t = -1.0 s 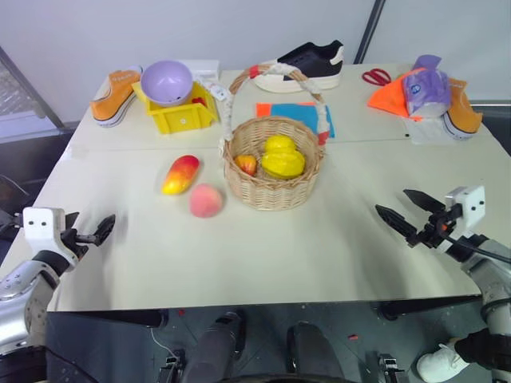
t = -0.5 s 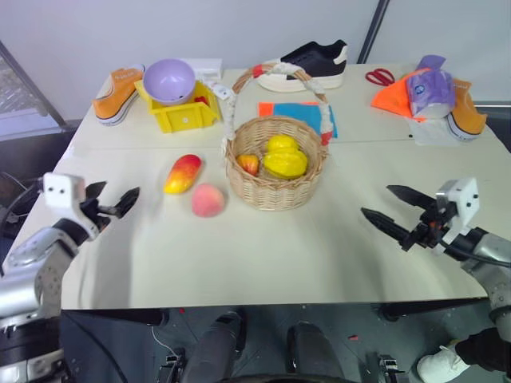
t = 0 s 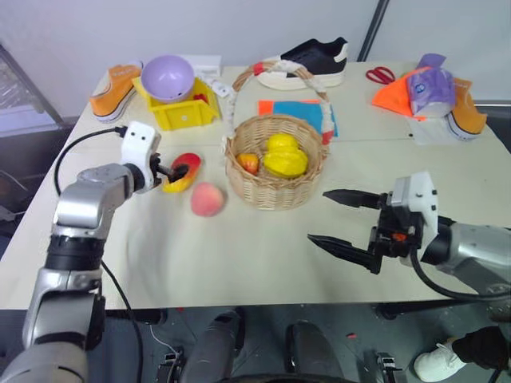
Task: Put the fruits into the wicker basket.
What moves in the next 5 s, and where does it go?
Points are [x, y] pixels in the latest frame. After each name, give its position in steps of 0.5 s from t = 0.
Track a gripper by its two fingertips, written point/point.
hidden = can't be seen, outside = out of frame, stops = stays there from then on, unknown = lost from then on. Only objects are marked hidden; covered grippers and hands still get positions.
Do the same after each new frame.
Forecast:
red-yellow mango: [181, 174] [182, 167] [200, 146] [262, 151] [264, 157] [262, 157] [261, 157] [258, 157] [258, 159] [263, 165] [264, 165]
pink peach: [207, 200] [207, 200] [207, 200] [207, 200] [207, 199] [223, 184] [275, 139] [280, 158] [285, 168] [297, 174] [295, 171]
yellow lemon: [281, 145] [281, 145] [281, 145] [281, 145] [281, 145] [281, 145] hidden [278, 143] [274, 144] [271, 148] [269, 148]
left gripper: [159, 156]/[188, 166] [171, 161]/[196, 174] [190, 138]/[215, 158] [242, 141]/[264, 170] [192, 181]/[208, 207] [209, 177]/[226, 199] [255, 133]/[276, 157] [240, 142]/[259, 170] [240, 148]/[261, 178] [256, 152]/[278, 182] [258, 154]/[279, 183]
right gripper: [307, 235]/[323, 194] [299, 241]/[313, 196] [308, 233]/[323, 191] [310, 221]/[328, 181] [304, 219]/[322, 178] [301, 218]/[320, 177] [305, 205]/[325, 169] [303, 157]/[331, 134] [348, 127]/[372, 119] [456, 120]/[473, 118] [343, 134]/[372, 123]

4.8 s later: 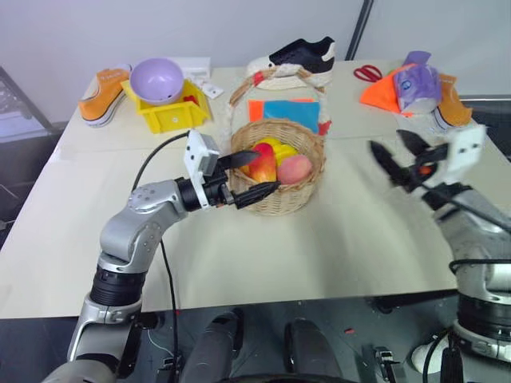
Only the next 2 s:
red-yellow mango: [263, 164] [266, 166] [321, 139] [398, 144] [407, 148]
pink peach: [294, 170] [296, 172] [353, 154] [423, 165] [430, 170]
wicker basket: [277, 160] [280, 160] [337, 138] [406, 149] [418, 152]
yellow starfruit: [279, 157] [283, 158] [339, 139] [413, 150] [429, 157]
yellow lemon: [267, 148] [271, 148] [322, 127] [399, 139] [420, 145]
small red-yellow apple: [248, 168] [252, 169] [309, 145] hidden [394, 149]
left gripper: [260, 153]/[281, 183] [254, 154]/[275, 184] [255, 153]/[276, 182] [257, 150]/[279, 179] [205, 161]/[228, 182]
right gripper: [370, 140]/[397, 129] [303, 124]/[335, 114] [386, 122]/[397, 106] [460, 130]/[467, 125] [434, 166]/[475, 150]

